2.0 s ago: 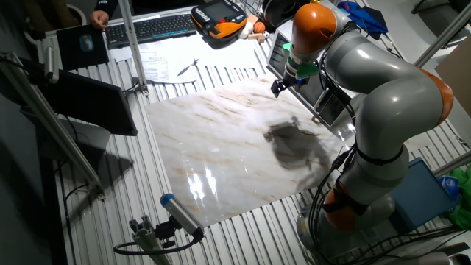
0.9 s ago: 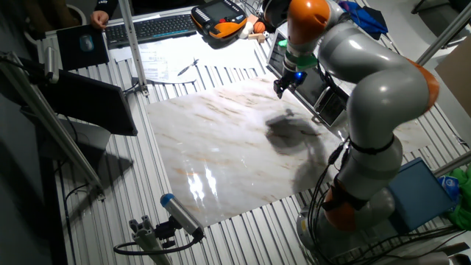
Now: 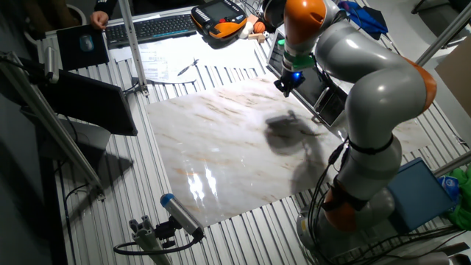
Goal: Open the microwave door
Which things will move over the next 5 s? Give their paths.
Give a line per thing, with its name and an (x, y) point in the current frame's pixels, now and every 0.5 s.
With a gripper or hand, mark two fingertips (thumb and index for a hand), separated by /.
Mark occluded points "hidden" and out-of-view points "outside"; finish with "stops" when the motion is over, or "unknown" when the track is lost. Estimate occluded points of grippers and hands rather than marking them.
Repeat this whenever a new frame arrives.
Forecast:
gripper: (285, 96)/(285, 96) (285, 96)/(285, 96) (285, 96)/(285, 96) (285, 95)/(285, 95) (285, 96)/(285, 96) (286, 95)/(287, 95) (293, 96)/(299, 98) (301, 93)/(306, 96) (303, 95)/(303, 95) (303, 95)/(303, 95) (307, 95)/(310, 96)

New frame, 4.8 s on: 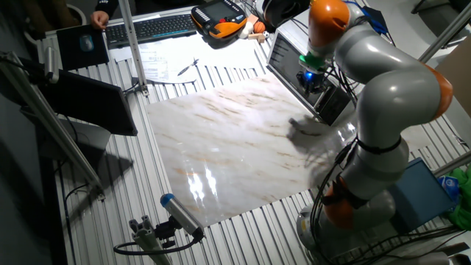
gripper: (305, 95)/(307, 96) (309, 94)/(314, 97) (316, 96)/(321, 100) (320, 93)/(325, 97) (320, 92)/(325, 96) (320, 92)/(324, 95) (318, 93)/(321, 95) (315, 94)/(318, 96) (309, 95)/(312, 98) (304, 95)/(308, 100) (300, 96)/(304, 101)

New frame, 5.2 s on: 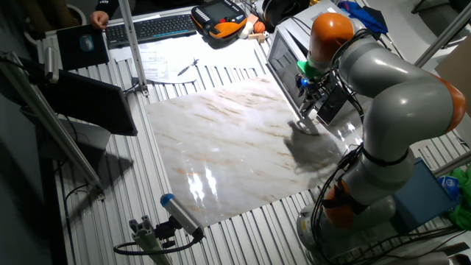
gripper: (300, 97)/(304, 102) (308, 97)/(309, 98) (314, 97)/(314, 97) (320, 97)/(320, 97) (326, 95)/(326, 95) (330, 94)/(330, 94) (327, 90)/(327, 90) (320, 90)/(320, 90) (308, 93)/(308, 93) (307, 95)/(307, 95) (312, 96)/(312, 96)

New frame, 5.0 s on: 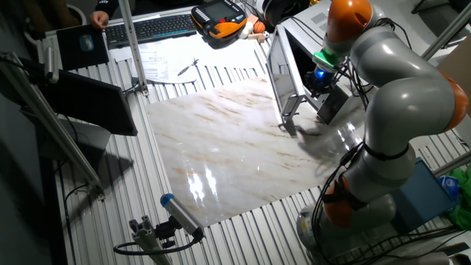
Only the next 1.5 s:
human hand: (105, 26)/(101, 29) (105, 26)/(101, 29) (120, 23)/(118, 26) (160, 14)/(160, 20)
gripper: (312, 96)/(312, 96) (312, 104)/(312, 104) (308, 108)/(308, 108) (308, 108)/(308, 108)

